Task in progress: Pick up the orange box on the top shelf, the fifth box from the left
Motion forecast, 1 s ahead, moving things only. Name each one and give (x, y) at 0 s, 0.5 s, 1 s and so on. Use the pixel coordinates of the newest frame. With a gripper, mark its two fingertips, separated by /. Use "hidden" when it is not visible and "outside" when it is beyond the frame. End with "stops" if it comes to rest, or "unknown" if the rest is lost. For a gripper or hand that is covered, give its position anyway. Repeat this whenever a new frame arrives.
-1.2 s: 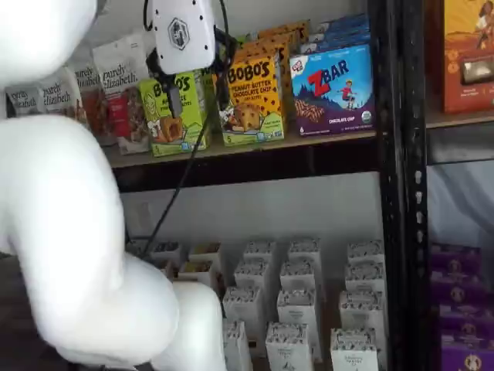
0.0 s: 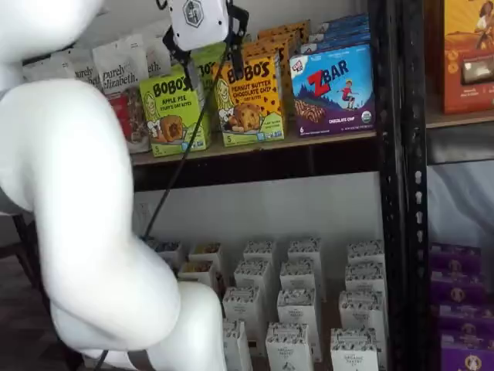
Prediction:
gripper: (198, 85)/(239, 76) (206, 57)/(245, 48) (201, 54)/(239, 48)

